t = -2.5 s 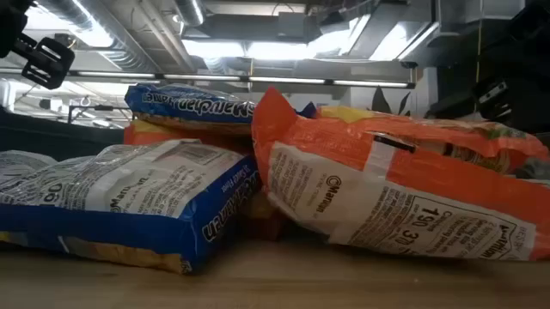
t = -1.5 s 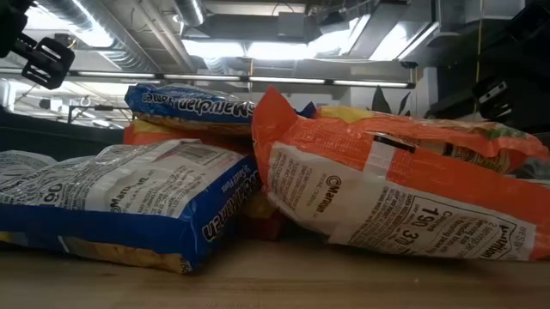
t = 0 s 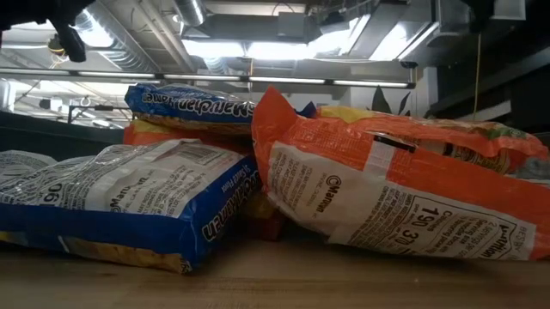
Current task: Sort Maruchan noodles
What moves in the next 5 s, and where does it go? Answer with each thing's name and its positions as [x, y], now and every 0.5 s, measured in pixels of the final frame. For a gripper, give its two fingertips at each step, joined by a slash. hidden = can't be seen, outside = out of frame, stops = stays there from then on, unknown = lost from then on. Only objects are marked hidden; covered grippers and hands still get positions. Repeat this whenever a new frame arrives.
blue ramen packet: hidden hidden hidden hidden hidden hidden [276, 79] [268, 118] hidden hidden hidden
right gripper: outside outside [266, 65]/[288, 78] [266, 106]/[293, 118] [280, 135]/[299, 142] [288, 124]/[297, 127] [271, 61]/[278, 65] [246, 100]/[258, 104] [250, 130]/[262, 133] [249, 126]/[270, 131] [235, 96]/[277, 100]

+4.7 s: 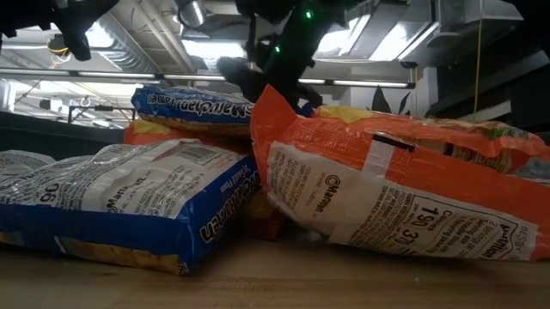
blue ramen packet: [222, 112] [222, 112] [222, 112] [227, 116] [241, 121] [249, 111] [255, 45] [302, 90] hidden hidden hidden
left gripper: [119, 0]/[110, 0] [121, 7]/[112, 0] [122, 12]/[113, 0] [123, 16]/[113, 0] [123, 17]/[113, 0] [123, 18]/[113, 0] [123, 18]/[113, 0] [123, 21]/[113, 0] stops
right gripper: [247, 116]/[275, 123] [231, 62]/[263, 75] [218, 49]/[244, 64] [230, 112]/[264, 113] [279, 130]/[298, 135] [285, 118]/[294, 120] [268, 19]/[274, 23] [301, 62]/[308, 65] [308, 111]/[315, 113] [299, 142]/[309, 143] [285, 148]/[308, 149]

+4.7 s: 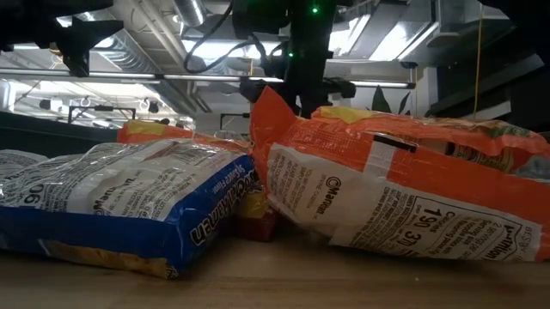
orange ramen packet with nutrition label: [400, 191] [400, 191] [400, 191] [400, 191] [401, 191] [408, 191] [414, 192] stops
orange and yellow ramen packet: [197, 149] [197, 149] [197, 149] [197, 149] [195, 149] [189, 148] [182, 147] stops
left gripper: [124, 23]/[113, 2] [124, 24]/[113, 2] [125, 27]/[114, 4] [125, 27]/[115, 4] [125, 28]/[115, 5] [126, 32]/[117, 8] [126, 35]/[119, 11] [127, 36]/[120, 13] [127, 36]/[120, 13] [126, 32]/[118, 7] outside
right gripper: [294, 150]/[305, 152] [279, 146]/[309, 148] [282, 176]/[309, 178] [271, 173]/[296, 175] [253, 163]/[272, 167] [239, 164]/[255, 167] [225, 165]/[239, 168] [247, 140]/[257, 142] [271, 164]/[280, 166] [278, 127]/[287, 129] [309, 128]/[326, 130]

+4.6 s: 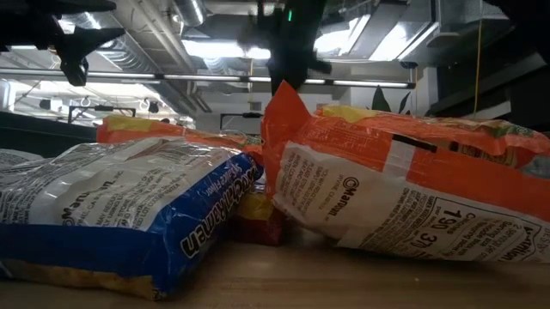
orange ramen packet: hidden hidden hidden hidden hidden [381, 93] [400, 61] [447, 56] [493, 51] [525, 99] [515, 132]
orange ramen packet with nutrition label: [414, 192] [413, 192] [412, 192] [410, 193] [404, 197] stops
left gripper: [125, 31]/[117, 6] outside outside outside outside outside outside outside [120, 0]/[110, 0] [125, 11]/[115, 0] [128, 19]/[120, 0]
right gripper: [278, 116]/[288, 118] [317, 131]/[335, 133] [356, 147]/[383, 149] [388, 156]/[419, 159] [393, 144]/[406, 147] [357, 76]/[364, 79] [377, 42]/[383, 45] [423, 35]/[429, 39] [469, 29]/[475, 32] [512, 78]/[518, 82] [503, 116]/[512, 118]

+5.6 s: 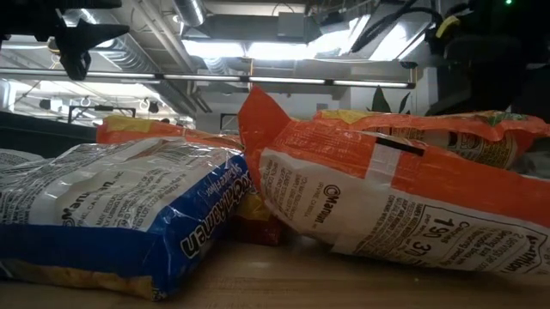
orange ramen packet: [430, 136] [430, 136] [430, 136] [430, 136] [430, 136] [431, 137] [432, 139] [428, 127] [417, 96] [406, 65] [441, 47]
orange ramen packet with nutrition label: [402, 198] [402, 198] [402, 198] [402, 198] [402, 198] [402, 198] [402, 198] [400, 201] [394, 206] [389, 212] [387, 215]
right gripper: [481, 137]/[511, 140] [371, 19]/[421, 13] [394, 11]/[440, 20] [411, 23]/[425, 47] [413, 70]/[433, 81] [408, 110]/[438, 110] [404, 121]/[437, 124] [406, 105]/[440, 109] [406, 64]/[431, 68] [407, 22]/[421, 27] outside

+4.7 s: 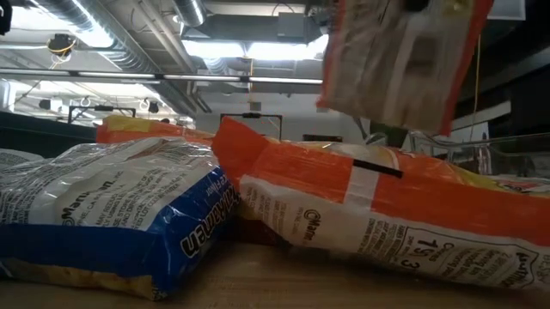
orange ramen packet: [402, 53] [468, 44] [526, 46] [548, 92] [543, 125] [545, 141] [545, 157] [545, 170] stops
right gripper: [407, 5]/[417, 10] outside outside outside outside outside outside outside [431, 26]/[445, 60] [418, 25]/[429, 52] [342, 25]/[353, 58]

